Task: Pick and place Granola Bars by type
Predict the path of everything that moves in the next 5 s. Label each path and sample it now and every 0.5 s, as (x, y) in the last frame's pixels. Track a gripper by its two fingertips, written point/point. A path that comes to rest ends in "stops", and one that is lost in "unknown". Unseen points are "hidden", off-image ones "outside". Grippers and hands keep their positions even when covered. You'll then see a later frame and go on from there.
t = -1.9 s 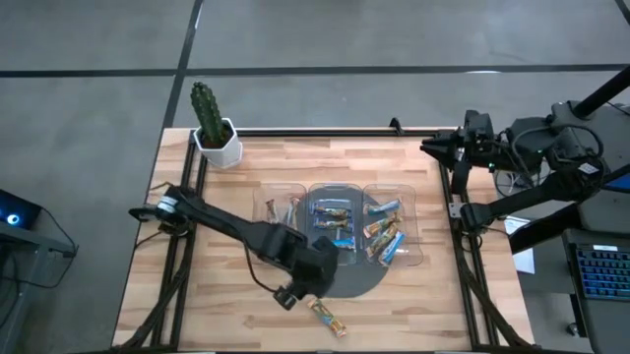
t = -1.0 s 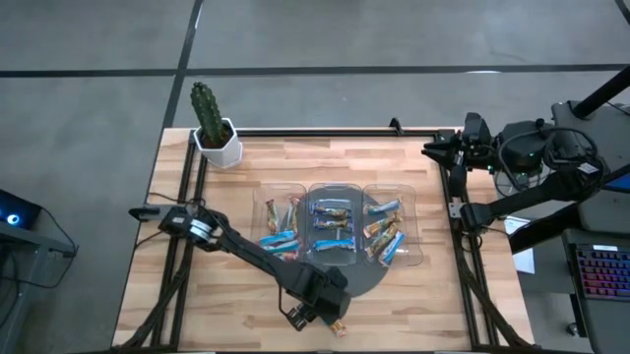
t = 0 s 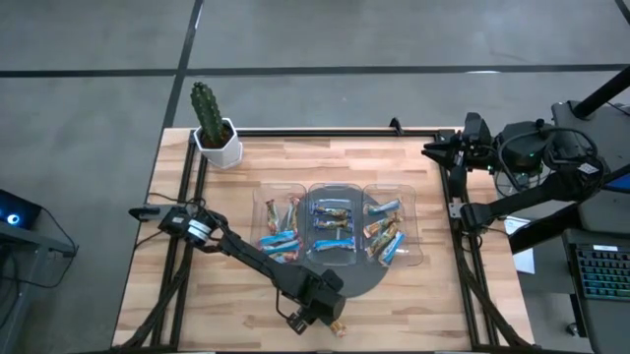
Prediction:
granola bar in tan wrapper: (328, 318) (334, 315) (362, 274) (397, 222) (395, 215) (390, 224) (386, 234) stops
robot's left gripper: (326, 306)/(319, 315) (327, 309)/(324, 314) (360, 288)/(357, 294) (389, 220)/(388, 226) (391, 210)/(391, 215) (395, 210)/(395, 219) (388, 207)/(388, 210) (341, 190)/(341, 190) (267, 173)/(267, 173) (212, 171)/(212, 171) (225, 181)/(225, 181)
robot's right gripper: (422, 151)/(423, 148) (422, 151)/(423, 148) (422, 152)/(423, 148) (422, 152)/(423, 149) (422, 152)/(423, 149) (422, 152)/(423, 148) (421, 153)/(423, 150) (420, 159)/(420, 156) (421, 155)/(421, 155) (420, 151)/(420, 151) (428, 160)/(428, 160)

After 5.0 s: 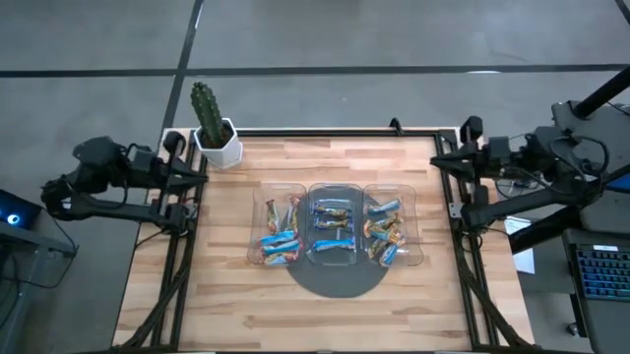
robot's left gripper: (225, 181)/(225, 181) (242, 193)/(242, 193) (250, 203)/(250, 203) (256, 203)/(256, 203) (258, 208)/(258, 208) (257, 212)/(257, 212) stops
robot's right gripper: (428, 160)/(428, 160) (425, 180)/(425, 180) (411, 198)/(411, 198) (402, 205)/(402, 205) (399, 208)/(399, 208) (399, 213)/(399, 213) stops

